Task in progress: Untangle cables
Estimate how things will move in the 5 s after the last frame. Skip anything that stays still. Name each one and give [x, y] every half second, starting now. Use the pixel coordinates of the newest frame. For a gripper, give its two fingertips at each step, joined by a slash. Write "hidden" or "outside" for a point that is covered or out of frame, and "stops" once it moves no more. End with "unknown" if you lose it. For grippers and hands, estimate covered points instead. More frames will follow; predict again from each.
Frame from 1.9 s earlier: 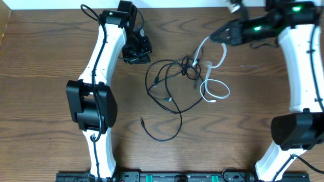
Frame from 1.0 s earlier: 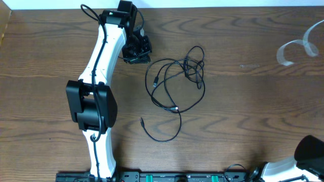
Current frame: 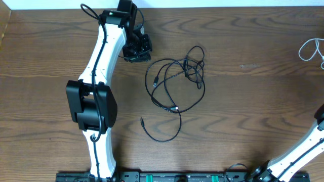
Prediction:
short black USB cable: [176, 82] [176, 82] [176, 82] [176, 82] [176, 81] [177, 80] [174, 78] [174, 78] [173, 78] [157, 77] [140, 84]
long black cable: [174, 92] [174, 92] [174, 92] [174, 92] [171, 87] [167, 77] [159, 71] [159, 71] [160, 68] [178, 50] [187, 52]
robot's left gripper: [149, 59]/[150, 58] [155, 61]/[160, 60] [179, 64]/[188, 64] [184, 68]/[194, 68] [182, 71]/[183, 71] [176, 33]/[177, 34] [160, 28]/[161, 28] [159, 29]/[160, 28] [148, 35]/[149, 35] [110, 51]/[111, 50] [57, 55]/[58, 55]
robot's right gripper: outside [310, 36]/[322, 53] [261, 41]/[278, 51] [261, 42]/[278, 53] [246, 43]/[263, 51] [224, 34]/[230, 35] [200, 42]/[207, 35] [168, 57]/[174, 45] [195, 33]/[195, 33] [259, 35]/[259, 35] [300, 48]/[300, 48]

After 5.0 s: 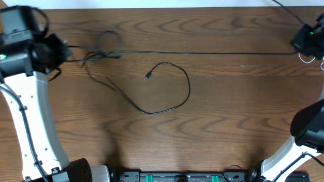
short black USB cable: [140, 84] [131, 87] [131, 86] [131, 85] [132, 85] [132, 85] [130, 84] [133, 83] [134, 83] [135, 83] [138, 82]
long black cable: [187, 52] [172, 72] [172, 75] [172, 77] [172, 76] [171, 78] [169, 80] [170, 81] [170, 81] [171, 81] [175, 79]
robot's left gripper: [57, 55]/[58, 55] [64, 51]/[64, 51] [93, 41]/[94, 41] [105, 41]/[106, 40] [118, 46]/[119, 46] [105, 48]/[106, 48] [91, 49]/[92, 49] [102, 50]/[103, 49] [109, 52]/[110, 52] [113, 53]/[113, 53] [113, 55]/[114, 54]
robot's right gripper: [300, 48]/[300, 48] [267, 39]/[273, 41] [209, 43]/[226, 36] [157, 56]/[164, 36] [131, 64]/[133, 48] [162, 45]/[162, 45] [248, 36]/[248, 36] [209, 37]/[217, 36] [156, 39]/[163, 34] [120, 53]/[134, 47] [140, 50]/[146, 49]

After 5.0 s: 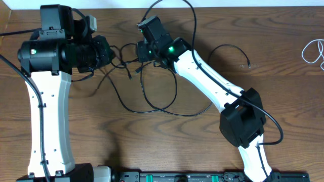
short black USB cable: [138, 82] [145, 74] [154, 75] stops
long black cable: [175, 79] [187, 69] [203, 74] [209, 76] stops
robot's left gripper: [113, 55]/[114, 54] [113, 55]/[114, 55] [89, 57]/[89, 57] [107, 55]/[115, 53] [164, 57]/[177, 55] [188, 72]/[202, 68] [198, 79]/[199, 79] [166, 58]/[167, 58] [97, 51]/[98, 51] [111, 53]/[112, 52] [155, 58]/[166, 58]
robot's right gripper: [140, 50]/[146, 49] [193, 49]/[193, 49] [240, 48]/[240, 48] [220, 50]/[220, 50] [220, 50]/[220, 50] [220, 50]/[220, 50] [220, 50]/[220, 50] [223, 51]/[223, 51] [224, 53]/[224, 53] [234, 54]/[234, 55] [235, 54]/[249, 58]

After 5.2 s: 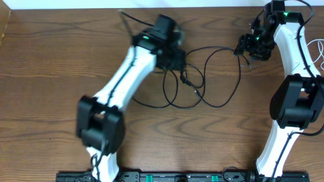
short black USB cable: [156, 75] [156, 75] [158, 75] [160, 74] [161, 75] [163, 75] [162, 75] [161, 75] [162, 76] [163, 77] [166, 78]
long black cable: [207, 76] [207, 76] [206, 76] [205, 77] [206, 79] [207, 82] [203, 82] [199, 82] [200, 84] [203, 87] [204, 89]
robot's left gripper: [176, 65]/[187, 66] [186, 76]/[193, 77] [187, 77]/[188, 77] [193, 54]/[194, 54] [185, 50]/[185, 50] [188, 52]/[188, 52] [188, 52]/[188, 53] [188, 52]/[188, 53] [187, 52]/[187, 52] [173, 52]/[180, 53] [161, 57]/[181, 60]
robot's right gripper: [235, 54]/[250, 58] [234, 53]/[250, 58] [233, 53]/[249, 58] [217, 45]/[228, 46] [216, 38]/[225, 32] [194, 30]/[200, 28] [181, 30]/[187, 32] [170, 31]/[175, 33] [167, 43]/[167, 43] [190, 49]/[190, 49] [200, 58]/[200, 58]

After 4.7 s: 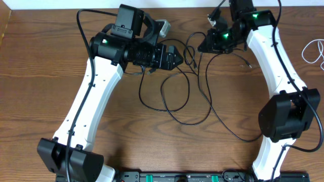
short black USB cable: [164, 78] [167, 79] [167, 79] [156, 74] [145, 70] [142, 68] [142, 68] [145, 70] [151, 74] [159, 72] [159, 71]
long black cable: [204, 88] [205, 90] [205, 90] [211, 87] [217, 84] [227, 73] [274, 58] [299, 60] [300, 70] stops
robot's left gripper: [164, 58]/[183, 60] [162, 52]/[182, 50] [163, 49]/[181, 40] [181, 56]/[185, 53] [141, 40]/[142, 39] [121, 41]/[121, 41] [120, 43]/[120, 42] [121, 43]/[122, 42] [149, 55]/[158, 53] [142, 63]/[165, 56] [110, 58]/[133, 46]
robot's right gripper: [199, 49]/[199, 49] [201, 58]/[201, 58] [202, 57]/[202, 57] [202, 58]/[202, 58] [223, 53]/[223, 53] [256, 25]/[256, 25] outside outside [314, 13]/outside [240, 26]/[262, 31] [186, 58]/[199, 57]

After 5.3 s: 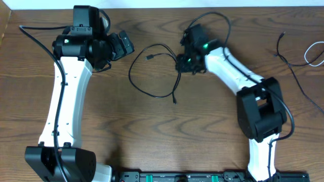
short black USB cable: [159, 71] [159, 71] [158, 71] [209, 73] [260, 75] [301, 77] stops
robot's right gripper: [175, 69]/[185, 68] [176, 71]/[181, 71] [179, 72]/[179, 72] [270, 15]/[270, 15] outside [289, 32]/[313, 42] [266, 90]/[297, 93] [267, 82]/[304, 76] [239, 97]/[268, 90] [233, 104]/[260, 100] [233, 104]/[260, 100]

